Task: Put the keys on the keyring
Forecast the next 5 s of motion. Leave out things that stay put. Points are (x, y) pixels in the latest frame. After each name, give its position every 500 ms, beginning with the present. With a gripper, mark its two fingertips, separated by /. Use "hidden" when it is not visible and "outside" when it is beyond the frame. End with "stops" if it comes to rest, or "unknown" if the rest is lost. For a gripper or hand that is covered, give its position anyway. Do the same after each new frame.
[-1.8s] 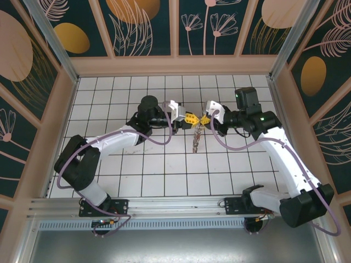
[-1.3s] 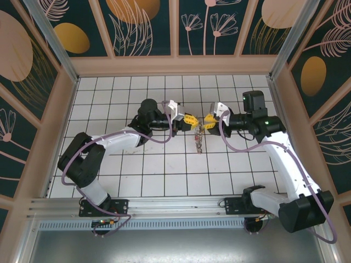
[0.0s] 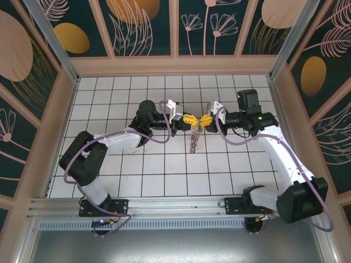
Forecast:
robot's right gripper: (200, 125)/(201, 122) (200, 125)/(200, 125) (201, 125)/(201, 125) (200, 125)/(200, 125) (199, 126)/(199, 125) (199, 126)/(199, 125) (198, 125)/(198, 125) (203, 128)/(203, 123) (199, 126)/(199, 126) (206, 126)/(208, 120) (201, 126)/(202, 124)

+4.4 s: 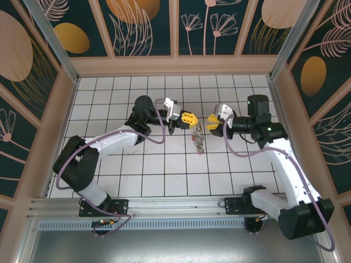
large metal keyring with tagged keys: (198, 136) (197, 139) (195, 140) (191, 139) (196, 139) (204, 140) (200, 140) (197, 140) (197, 139) (197, 138) (194, 139)
key with yellow tag: (197, 125) (201, 127) (201, 127) (199, 126) (205, 130) (202, 126) (201, 127) (199, 128) (198, 128) (199, 127) (200, 130)
robot's right gripper: (206, 127)/(207, 121) (202, 126)/(202, 123) (199, 128)/(199, 127) (200, 128)/(201, 124) (205, 127)/(207, 122) (204, 128)/(205, 122) (202, 125)/(202, 125) (203, 128)/(203, 126) (202, 127)/(202, 126) (201, 126)/(201, 125) (203, 125)/(204, 122)

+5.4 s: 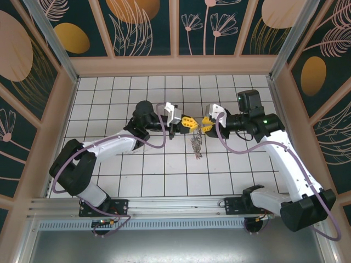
large metal keyring with tagged keys: (196, 141) (192, 141) (198, 142) (197, 141) (194, 141) (198, 147) (203, 156) stops
key with yellow tag: (197, 130) (193, 129) (193, 130) (195, 130) (197, 129) (204, 149) (213, 175) stops
robot's left gripper: (197, 126)/(197, 126) (196, 126)/(196, 126) (197, 127)/(197, 128) (198, 126)/(198, 127) (196, 127)/(196, 127) (198, 126)/(198, 127) (188, 116)/(188, 116) (171, 109)/(173, 111) (163, 108)/(166, 110) (163, 107)/(165, 109) (170, 115)/(172, 117)
robot's right gripper: (202, 130)/(203, 123) (200, 130)/(200, 125) (200, 130)/(200, 125) (200, 128)/(200, 128) (200, 127)/(200, 126) (197, 122)/(197, 122) (214, 116)/(216, 114) (206, 151)/(209, 152) (210, 164)/(216, 165) (208, 162)/(214, 164) (212, 165)/(215, 166)

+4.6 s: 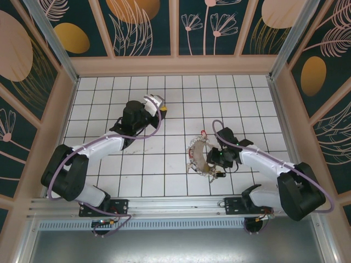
large metal keyring with tagged keys: (203, 156) (203, 156) (202, 156) (202, 157) (201, 157) (199, 153) (193, 143) (187, 133) (185, 129) stops
key with yellow tag: (213, 175) (213, 176) (212, 176) (212, 177) (212, 177) (211, 172) (207, 161) (203, 149) (201, 144) stops
robot's left gripper: (163, 107)/(166, 109) (172, 117)/(173, 120) (174, 121)/(175, 124) (173, 126)/(174, 129) (173, 125)/(174, 128) (173, 126)/(174, 129) (172, 127)/(173, 130) (167, 122)/(169, 125) (169, 125)/(171, 128) stops
robot's right gripper: (210, 161)/(216, 163) (211, 167)/(215, 168) (209, 169)/(213, 169) (207, 171)/(212, 170) (207, 171)/(210, 171) (206, 172)/(210, 172) (206, 167)/(207, 167) (196, 137)/(197, 137) (202, 131)/(207, 131) (202, 138)/(205, 137) (200, 137)/(203, 137)

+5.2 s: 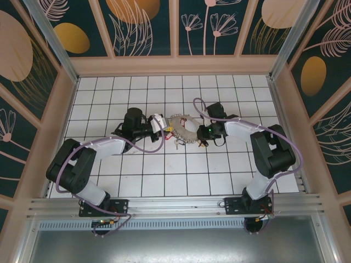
large metal keyring with tagged keys: (185, 129) (185, 129) (185, 127) (185, 124) (181, 127) (178, 129) (177, 129) (179, 128) (180, 129) (182, 130) (181, 132)
key with yellow tag: (202, 144) (201, 144) (199, 139) (194, 121) (188, 117) (185, 118) (182, 118) (182, 117) (183, 118) stops
robot's left gripper: (171, 125)/(172, 128) (172, 124)/(172, 127) (174, 119)/(175, 122) (178, 109)/(178, 113) (177, 117)/(177, 121) (178, 116)/(178, 121) (178, 115)/(179, 119) (179, 116)/(179, 117) (180, 114)/(180, 115) (180, 117)/(180, 118) (180, 120)/(180, 120)
robot's right gripper: (199, 137)/(203, 136) (199, 136)/(202, 136) (199, 129)/(199, 129) (191, 116)/(191, 115) (186, 117)/(186, 117) (182, 119)/(182, 118) (181, 118)/(181, 118) (181, 117)/(181, 117) (188, 117)/(189, 111) (189, 121)/(189, 117) (187, 122)/(187, 117)

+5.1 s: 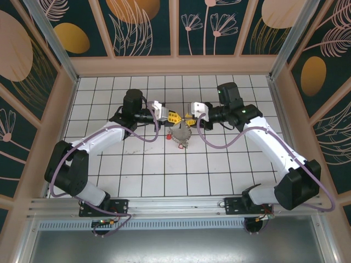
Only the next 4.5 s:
key with yellow tag: (185, 119) (178, 127) (177, 130) (178, 130) (178, 130) (178, 130) (180, 130) (183, 130) (187, 129) (190, 130)
robot's right gripper: (186, 123)/(186, 118) (196, 120)/(197, 112) (189, 136)/(189, 125) (183, 140)/(184, 131) (184, 137)/(184, 131) (185, 136)/(185, 133) (184, 140)/(184, 131) (182, 135)/(182, 131) (188, 131)/(188, 127) (192, 128)/(192, 128)

